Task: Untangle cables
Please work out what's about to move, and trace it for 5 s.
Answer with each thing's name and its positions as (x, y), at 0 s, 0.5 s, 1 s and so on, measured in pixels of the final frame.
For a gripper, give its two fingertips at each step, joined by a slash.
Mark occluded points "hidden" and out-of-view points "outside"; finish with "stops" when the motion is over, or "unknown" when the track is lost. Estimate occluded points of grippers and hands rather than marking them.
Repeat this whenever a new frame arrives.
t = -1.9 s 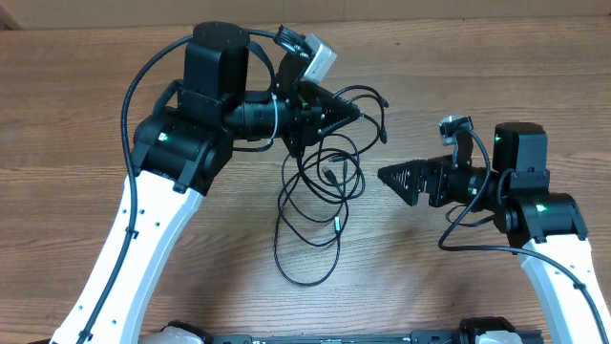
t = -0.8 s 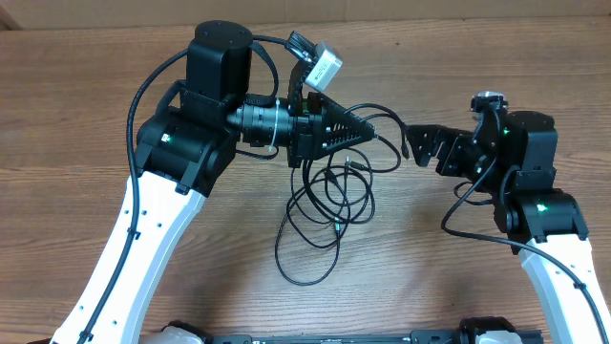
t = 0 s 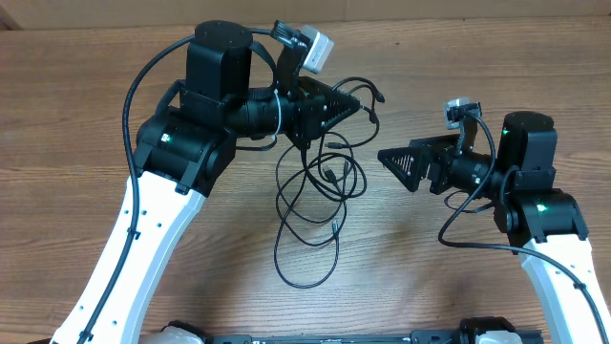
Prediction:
black cable with silver plugs: (314, 213) (328, 212) (325, 211) (319, 210) (298, 212) (286, 208) (279, 210) (284, 209) (288, 208) stops
long black USB cable: (335, 155) (360, 169) (356, 162) (345, 149) (307, 138) (260, 161) (234, 175) (244, 181) (251, 185) stops
thin coiled black cable: (327, 166) (346, 178) (343, 172) (335, 162) (303, 151) (266, 167) (240, 161) (243, 165) stops
robot's left gripper: (357, 104)/(357, 104) (402, 125)/(402, 125) (396, 120)/(396, 120) (374, 95)/(374, 95) (313, 68)/(313, 68) (213, 79)/(213, 79) (143, 113)/(144, 112) (119, 138)/(131, 131) (123, 148)/(159, 125) (148, 145)/(192, 124) (185, 142)/(233, 130)
robot's right gripper: (382, 155)/(409, 143) (386, 139)/(416, 126) (423, 127)/(468, 134) (433, 139)/(479, 151) (428, 141)/(473, 152) (426, 147)/(471, 158) stops

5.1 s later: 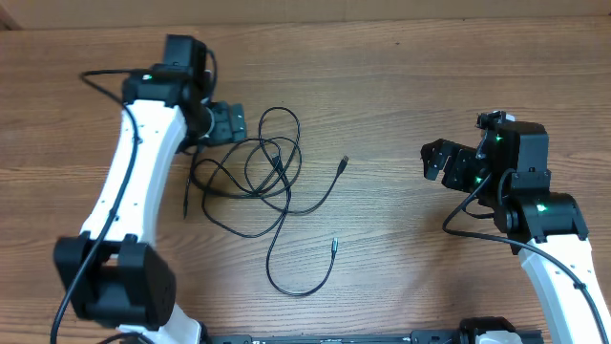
black cable with silver plugs: (289, 207) (289, 207) (289, 207) (289, 207) (289, 207) (289, 207) (289, 207) (289, 207) (290, 208) (290, 209) (287, 186)
robot's left gripper: (194, 144)/(241, 134) (226, 147)/(271, 143) (258, 136)/(302, 134) (282, 130)/(324, 126) (277, 122)/(319, 118) (279, 119)/(320, 115) (278, 129)/(315, 126) (279, 130)/(313, 127) (282, 133)/(309, 130) (296, 135)/(296, 135) (305, 93)/(306, 93)

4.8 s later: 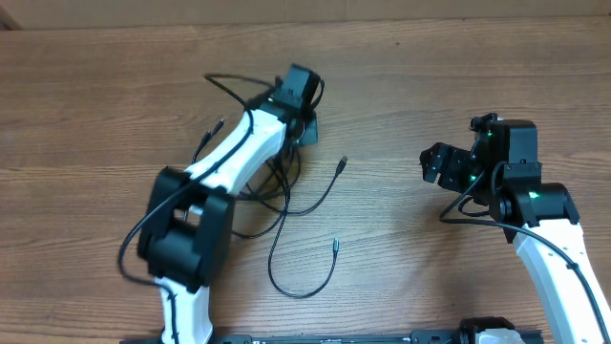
black cable with silver plugs: (290, 209) (282, 150) (274, 91) (236, 81) (198, 72) (171, 69) (130, 80) (89, 91) (77, 100) (73, 105) (69, 107)
long black USB cable: (252, 186) (255, 180) (258, 174) stops
robot's left gripper: (297, 133)/(297, 133) (297, 32)/(297, 32) outside outside outside outside outside outside outside/(14, 39) (49, 75)/(79, 36) (163, 70)/(208, 66)

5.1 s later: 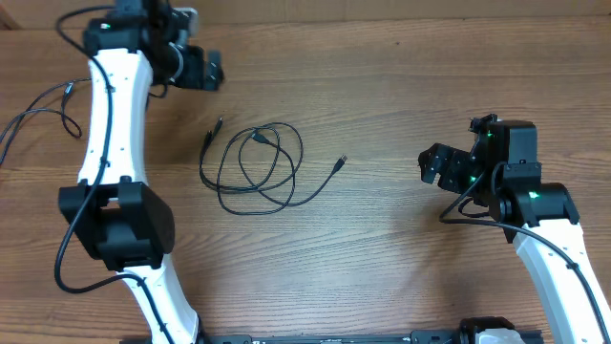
long black USB cable: (260, 174) (260, 174) (260, 174) (260, 174) (260, 174) (260, 172) (259, 168) (257, 148) (256, 103) (255, 72) (254, 60)
thin coiled black cable: (249, 160) (249, 160) (249, 160) (249, 160) (249, 160) (250, 158) (251, 157) (254, 156) (257, 153) stops
robot's left gripper: (187, 78)/(230, 81) (225, 107)/(261, 124) (219, 107)/(252, 129) (218, 106)/(250, 129) (225, 121)/(249, 138) (236, 132)/(239, 134) (237, 141)/(237, 141) (223, 88)/(223, 88) (213, 3)/(214, 3) outside outside

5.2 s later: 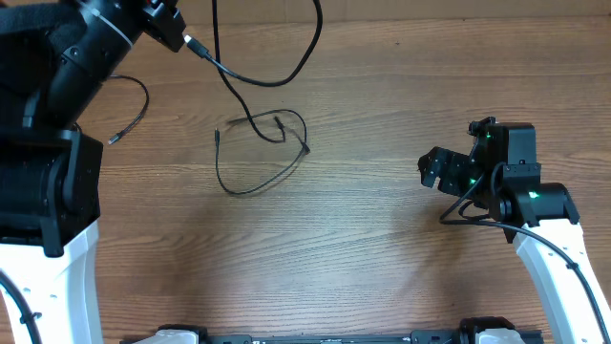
long black USB cable: (254, 55) (254, 59) (191, 86) (169, 137) (148, 168) (116, 189) (76, 210) (52, 224) (52, 237) (52, 248) (52, 248)
robot's left gripper: outside outside (124, 24)/(124, 24) (97, 128)/(97, 128) (88, 157)/(89, 157) (40, 200)/(40, 200) (14, 236)/(14, 235) (19, 266)/(19, 266) (32, 302)/(20, 271) (61, 249)/(69, 200) (153, 182)/(190, 154)

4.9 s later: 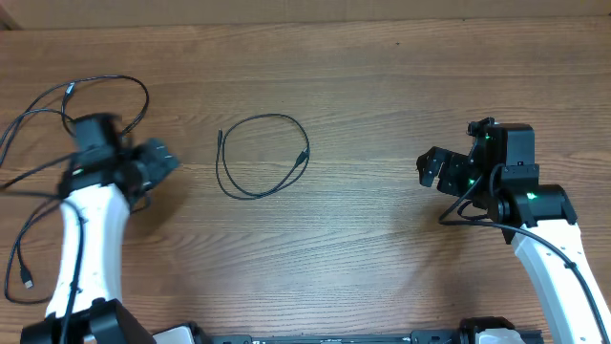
thin coiled black cable: (263, 159) (263, 159) (264, 159) (264, 159) (235, 162) (179, 165) (167, 165) stops
robot's left gripper: (134, 191)/(168, 158) (209, 186)/(249, 171) (225, 182)/(238, 178) (227, 181)/(227, 181) (196, 185)/(196, 185) (141, 201)/(141, 201) (106, 231)/(124, 190) (91, 189)/(115, 149) (132, 158)/(181, 139) (171, 170)/(225, 167) (171, 170)/(225, 168)

